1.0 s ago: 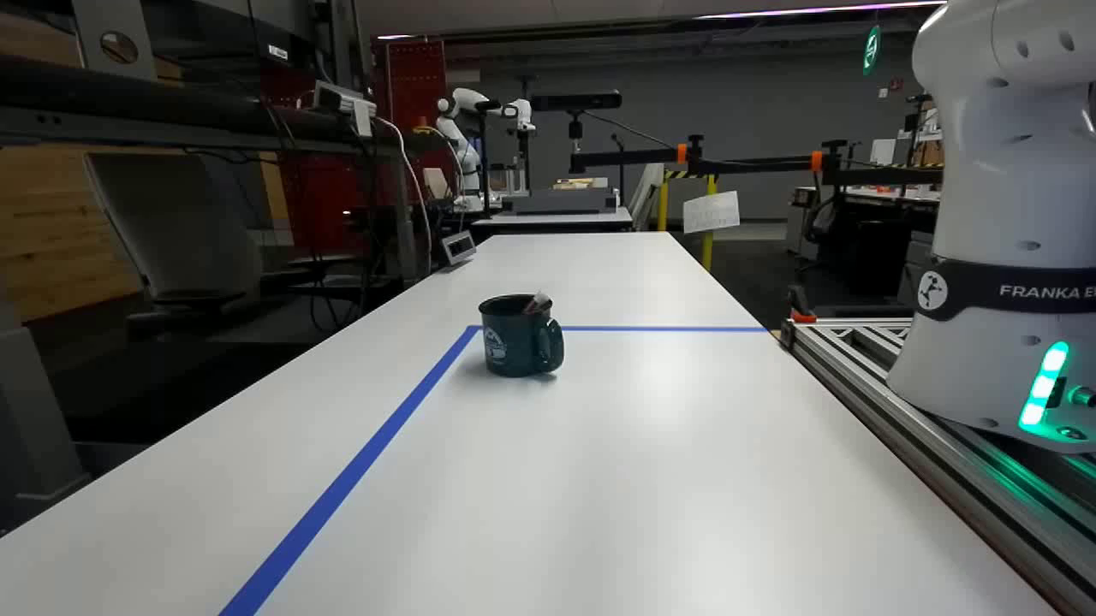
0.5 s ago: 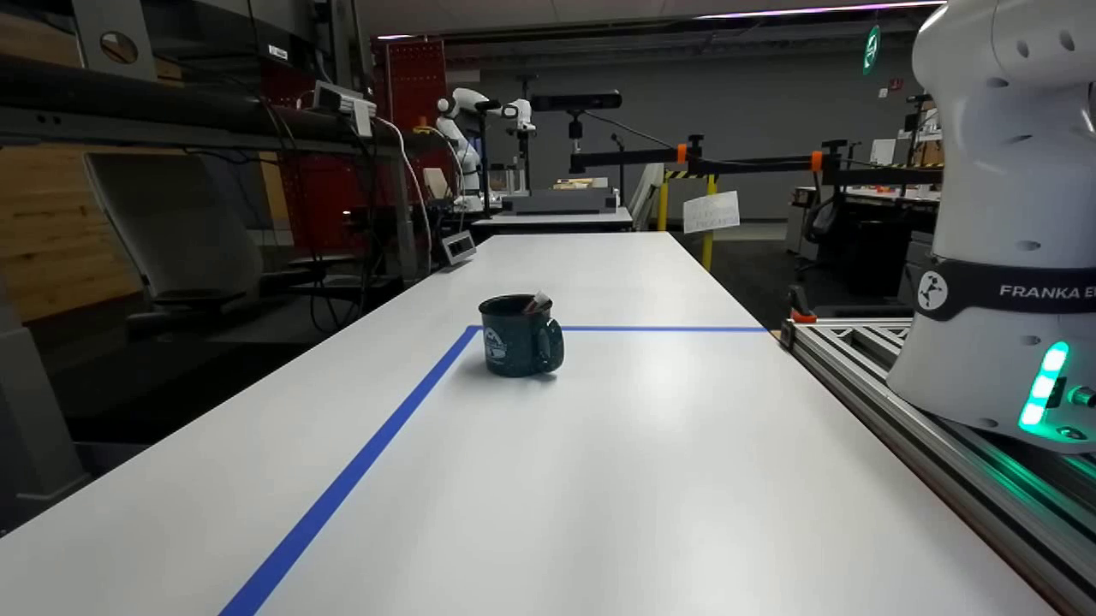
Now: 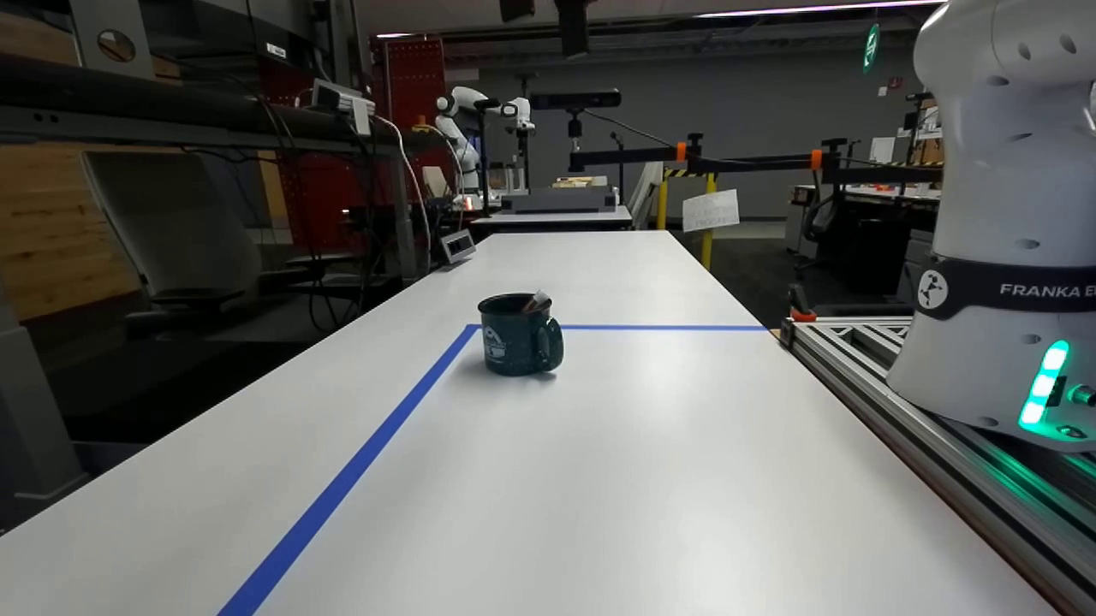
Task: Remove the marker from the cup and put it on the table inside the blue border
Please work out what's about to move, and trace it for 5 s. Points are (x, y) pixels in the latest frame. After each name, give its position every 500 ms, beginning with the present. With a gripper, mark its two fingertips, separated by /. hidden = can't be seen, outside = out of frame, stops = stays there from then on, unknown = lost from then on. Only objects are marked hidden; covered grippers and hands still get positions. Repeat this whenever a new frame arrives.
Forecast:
brown Expo marker: (521, 327) (521, 327) (521, 327) (521, 327) (521, 327) (521, 327) (521, 327) (521, 327) (521, 327) (522, 311) (525, 294)
gripper: (576, 62)/(525, 32) (608, 129)/(572, 116) (604, 138)/(578, 131) (558, 153)/(551, 161) (537, 203)/(538, 210) (527, 234)/(529, 242) (521, 259)/(524, 268) (529, 280)/(530, 287) (536, 292)/(537, 298) (541, 300)/(541, 304) (541, 285)/(541, 288)

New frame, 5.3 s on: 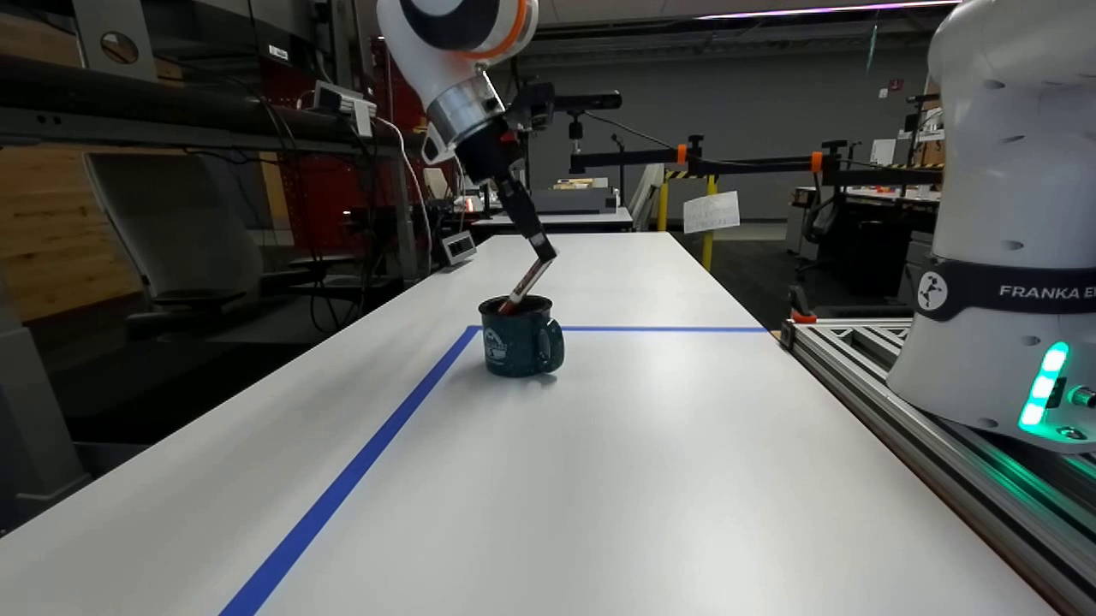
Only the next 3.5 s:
brown Expo marker: (526, 284) (516, 260) (488, 324) (487, 373) (494, 410) (497, 425) stops
gripper: (550, 257)/(551, 258) (551, 222)/(554, 226) (510, 296)/(512, 305) (526, 374)/(526, 383) (530, 382)/(531, 394) (534, 321)/(536, 353) (528, 226)/(507, 253) (529, 227)/(508, 255)

